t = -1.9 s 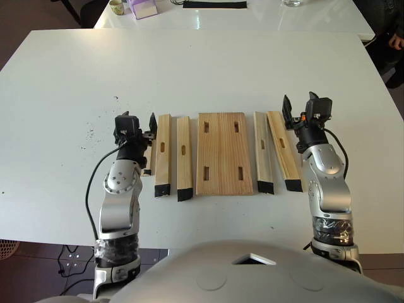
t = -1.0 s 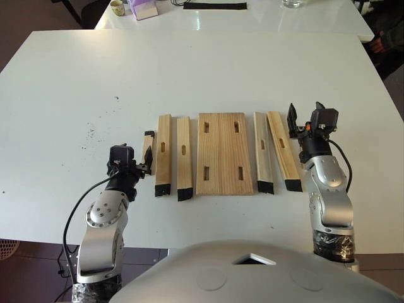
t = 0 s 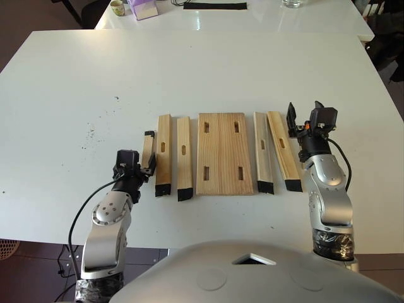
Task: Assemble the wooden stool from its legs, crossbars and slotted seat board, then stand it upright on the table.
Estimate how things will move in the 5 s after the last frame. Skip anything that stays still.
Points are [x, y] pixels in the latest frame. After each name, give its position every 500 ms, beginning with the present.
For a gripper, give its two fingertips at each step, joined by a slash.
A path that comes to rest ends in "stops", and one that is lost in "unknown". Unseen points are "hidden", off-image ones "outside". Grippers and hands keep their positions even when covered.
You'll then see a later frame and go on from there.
short wooden crossbar with taped ends: [147, 153] [141, 151] [129, 137] [174, 22] [229, 70] [257, 84] [260, 83] [259, 88] [285, 115] [295, 128] [295, 131]
left gripper: [129, 151]/[154, 152] [133, 151]/[146, 151] [122, 137]/[135, 138] [163, 30]/[179, 37] [216, 72]/[227, 88] [239, 86]/[250, 105] [237, 83]/[248, 101] [230, 83]/[241, 98] [202, 97]/[213, 108] [192, 105]/[205, 115] [197, 109]/[208, 120]
right gripper: [290, 102]/[316, 101] [287, 104]/[312, 102] [294, 99]/[320, 98] [283, 51]/[298, 45] [264, 76]/[258, 54] [249, 81]/[241, 57] [247, 79]/[244, 61] [249, 83]/[249, 68] [275, 117]/[275, 104] [286, 132]/[286, 120] [286, 134]/[286, 123]

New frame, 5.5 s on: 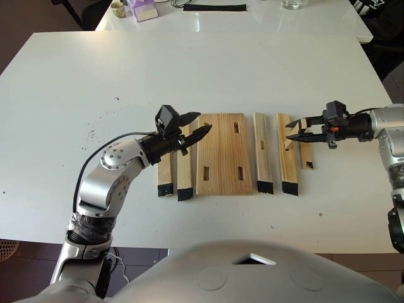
short wooden crossbar with taped ends: [295, 134] [295, 135] [297, 137] [297, 133] [297, 133] [297, 133] [297, 133] [296, 131] [293, 128] [293, 126] [300, 118]
slotted wooden leg with taped end: [287, 155] [287, 153] [288, 157] [288, 152] [288, 152] [288, 152] [288, 152] [286, 150] [284, 147] [283, 144] [280, 137]
left gripper: [201, 114]/[212, 125] [203, 117]/[214, 129] [204, 119]/[215, 131] [204, 122]/[215, 134] [205, 125]/[215, 137] [203, 127]/[213, 139] [202, 131]/[212, 143] [200, 136]/[210, 147] [197, 141]/[208, 151] [196, 142]/[207, 153] [200, 135]/[211, 147]
right gripper: [286, 137]/[285, 126] [285, 140]/[286, 128] [281, 145]/[283, 128] [284, 114]/[290, 92] [276, 109]/[282, 90] [264, 151]/[266, 130] [269, 184]/[270, 163] [278, 179]/[287, 163] [281, 165]/[299, 155] [283, 157]/[304, 151] [283, 154]/[298, 149]

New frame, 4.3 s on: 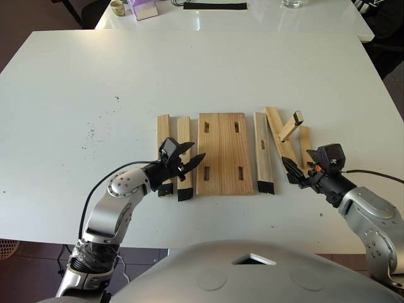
short wooden crossbar with taped ends: [291, 126] [297, 126] [306, 96] [315, 58] [306, 59] [281, 77] [256, 91] [242, 111] [228, 131] [216, 148] [215, 150]
slotted wooden seat board: [223, 154] [223, 154] [223, 154] [223, 154] [223, 154] [223, 154] [223, 154] [223, 152] [222, 151] [221, 150] [217, 148]
slotted wooden leg with taped end: [282, 145] [285, 143] [265, 119] [239, 89] [219, 95] [204, 107] [191, 111] [184, 124] [176, 137] [170, 147] [170, 147]
left gripper: [194, 143]/[206, 153] [198, 141]/[209, 151] [204, 119]/[217, 135] [212, 93]/[226, 115] [223, 86]/[231, 111] [220, 92]/[224, 116] [206, 101]/[211, 123] [198, 115]/[202, 136] [190, 129]/[193, 150] [184, 140]/[185, 160] [184, 140]/[185, 161]
right gripper: [282, 157]/[307, 150] [284, 157]/[301, 153] [278, 146]/[291, 135] [271, 133]/[280, 112] [265, 141]/[269, 115] [266, 148]/[268, 124] [270, 146]/[272, 125] [273, 147]/[277, 127] [277, 148]/[282, 129] [280, 149]/[286, 131] [280, 151]/[285, 133]

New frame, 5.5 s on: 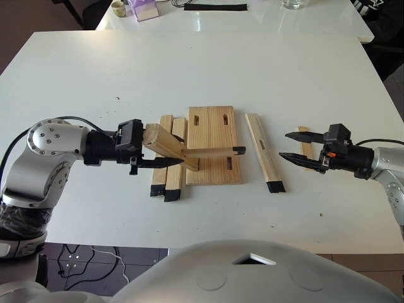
short wooden crossbar with taped ends: [213, 152] [218, 133] stops
slotted wooden leg with taped end: [162, 156] [161, 157] [155, 155] [144, 149] [130, 110] [175, 17] [289, 64] [300, 73] [316, 44] [331, 16] [282, 114]
slotted wooden seat board: [213, 146] [215, 131] stops
slotted wooden leg with taped end: [170, 147] [178, 132] stops
left gripper: [184, 141]/[184, 161] [177, 131]/[179, 152] [154, 144]/[161, 160] [140, 156]/[150, 166] [122, 116]/[133, 125] [159, 27]/[176, 46] [233, 93]/[246, 128] [223, 98]/[235, 128] [185, 49]/[201, 71] [146, 0]/[168, 14] [158, 120]/[164, 143]
right gripper: [279, 153]/[285, 135] [275, 158]/[281, 140] [277, 164]/[284, 146] [276, 165]/[285, 148] [283, 143]/[293, 126] [304, 78]/[317, 62] [280, 97]/[286, 72] [277, 96]/[271, 62] [299, 60]/[300, 36] [321, 25]/[328, 9] [267, 128]/[273, 113]

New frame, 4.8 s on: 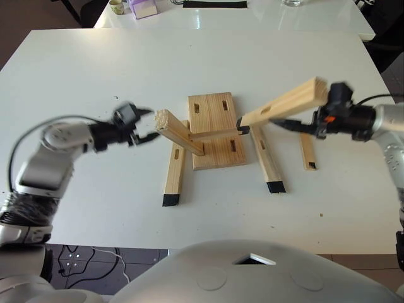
short wooden crossbar with taped ends: [218, 133] [220, 134] [222, 141] [224, 151] [229, 157] [229, 158] [226, 157] [218, 159] [216, 161] [213, 162] [218, 158]
slotted wooden leg with taped end: [284, 105] [278, 126] [276, 136] [277, 138] [278, 143] [275, 145] [271, 143] [263, 145] [261, 145] [259, 145] [263, 144]
slotted wooden seat board: [215, 131] [216, 132] [217, 136] [218, 144] [219, 149] [220, 151] [218, 150] [212, 152] [209, 153] [206, 153] [212, 151]
slotted wooden leg with taped end: [178, 132] [179, 132] [180, 140] [181, 152] [185, 159] [185, 161] [182, 160] [174, 164] [172, 167] [169, 170] [175, 161]
left gripper: [153, 111]/[160, 134] [165, 135]/[170, 156] [174, 150]/[180, 169] [181, 159]/[189, 177] [190, 165]/[199, 181] [191, 166]/[200, 180] [186, 153]/[195, 169] [179, 107]/[187, 127] [201, 95]/[205, 106] [223, 83]/[224, 86] [201, 122]/[202, 125]
right gripper: [269, 120]/[275, 107] [265, 140]/[268, 121] [265, 150]/[266, 130] [267, 153]/[266, 134] [268, 159]/[265, 139] [265, 161]/[262, 141] [262, 158]/[259, 140] [254, 160]/[253, 142] [252, 161]/[250, 142] [249, 161]/[247, 143] [252, 161]/[251, 142]

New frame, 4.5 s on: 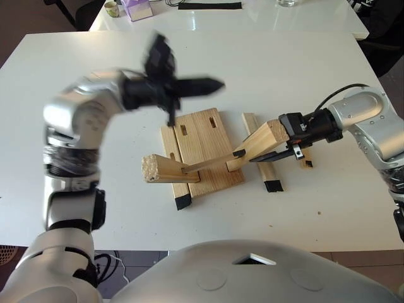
short wooden crossbar with taped ends: [213, 162] [218, 158] [223, 154] [225, 150] [224, 144] stops
slotted wooden leg with taped end: [259, 145] [263, 144] [267, 144] [268, 139] [267, 136] [265, 142] [265, 141] stops
slotted wooden leg with taped end: [175, 167] [178, 166] [181, 165] [181, 165] [180, 165] [178, 164] [175, 157] [171, 149] [166, 140] [161, 132] [160, 128]
slotted wooden seat board: [206, 153] [212, 151] [217, 148] [220, 145] [223, 141] [226, 143] [225, 142] stops
pale slotted wooden leg with taped end: [265, 153] [265, 153] [265, 153] [265, 153] [265, 153] [265, 152] [268, 148] [271, 145] [275, 143] [276, 143] [288, 138]
slotted wooden leg with taped end: [169, 170] [175, 161] [182, 152] [184, 148] [184, 139] [180, 137] [181, 137] stops
left gripper: [223, 83]/[224, 86] [201, 122]/[202, 125] [179, 162]/[180, 165] [184, 159]/[185, 162] [186, 146]/[188, 154] [183, 140]/[189, 157] [176, 141]/[183, 160] [169, 141]/[177, 162] [160, 136]/[169, 157] [157, 129]/[168, 148] [161, 121]/[172, 142]
right gripper: [249, 161]/[247, 143] [252, 161]/[251, 142] [256, 160]/[255, 142] [257, 156]/[256, 138] [253, 154]/[254, 136] [247, 167]/[252, 147] [262, 164]/[266, 144] [276, 161]/[280, 141] [280, 154]/[282, 135] [269, 144]/[266, 123] [268, 129]/[269, 107]

